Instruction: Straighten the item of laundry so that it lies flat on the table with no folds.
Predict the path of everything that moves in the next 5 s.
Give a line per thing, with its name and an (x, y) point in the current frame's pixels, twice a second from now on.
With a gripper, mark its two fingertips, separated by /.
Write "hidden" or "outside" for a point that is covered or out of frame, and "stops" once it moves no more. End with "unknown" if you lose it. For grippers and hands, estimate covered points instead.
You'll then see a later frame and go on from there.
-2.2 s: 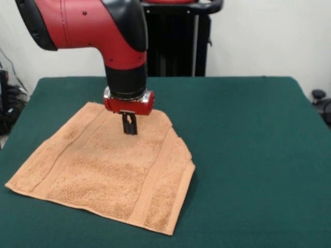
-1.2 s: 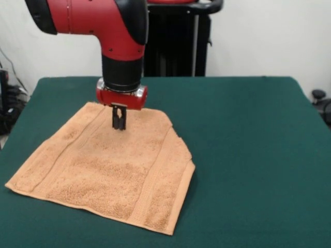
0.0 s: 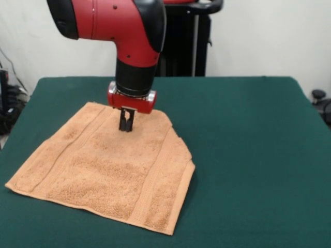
orange towel: (112, 165) (111, 165) (110, 165) (110, 165) (110, 165) (109, 166) (109, 166) (108, 166) (106, 168) (83, 179) (50, 187)
gripper: (127, 132)/(127, 132) (125, 133)/(125, 133) (122, 134)/(122, 134) (121, 134)/(121, 134) (121, 134)/(121, 134) (120, 134)/(120, 134) (119, 134)/(119, 134) (119, 135)/(119, 135) (116, 136)/(116, 136) (79, 150)/(79, 150) (21, 163)/(21, 163)

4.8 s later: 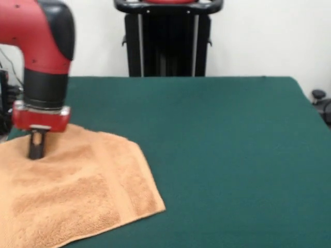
orange towel: (55, 187) (38, 187) (38, 187) (38, 187) (38, 187) (40, 187) (43, 186) (46, 186) (47, 186) (51, 187) (64, 189)
gripper: (35, 160)/(35, 160) (1, 168)/(1, 168) (3, 167)/(3, 167) (3, 167)/(3, 167) (3, 167)/(3, 167) (7, 166)/(7, 166) (16, 163)/(16, 163) (20, 162)/(20, 162) (22, 162)/(22, 162) (26, 161)/(26, 161) (46, 159)/(46, 159)

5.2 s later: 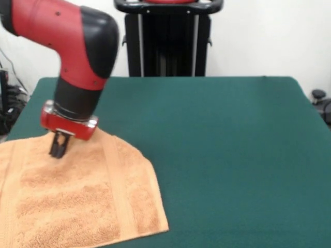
orange towel: (71, 191) (81, 194) (83, 194) (86, 194) (88, 195) (88, 195) (89, 195) (91, 194) stops
gripper: (59, 158)/(59, 158) (78, 158)/(78, 158) (78, 158)/(78, 158) (78, 158)/(78, 158) (86, 158)/(86, 158) (86, 158)/(86, 158) (87, 158)/(87, 158) stops

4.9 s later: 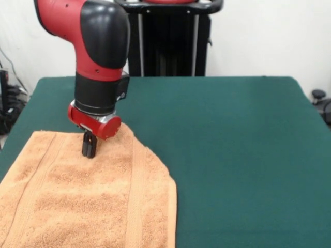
orange towel: (92, 194) (96, 196) (108, 198) (114, 199) (115, 198) (114, 199) (112, 199) (112, 199) (123, 188) (126, 185) (127, 185)
gripper: (89, 158)/(89, 158) (97, 161)/(97, 161) (128, 163)/(128, 163) (135, 162)/(135, 162) (134, 162)/(134, 162) (131, 163)/(131, 163) (125, 163)/(125, 163) (128, 162)/(128, 162) (167, 151)/(167, 151) (206, 122)/(206, 122) (180, 100)/(180, 100)

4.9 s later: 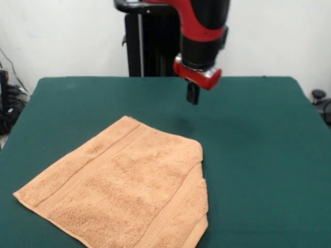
gripper: (194, 104)/(194, 104) (139, 90)/(139, 90) (100, 82)/(100, 82) (51, 83)/(51, 83) outside outside outside outside (1, 135)/(1, 135) (13, 126)/(13, 126) (12, 124)/(12, 124)

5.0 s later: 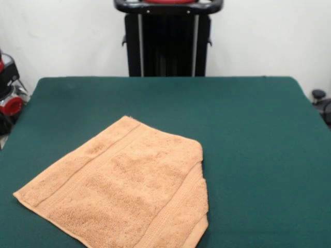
gripper: (14, 125)/(14, 125) (11, 124)/(11, 124) outside outside outside outside outside outside outside outside (12, 128)/(12, 128)

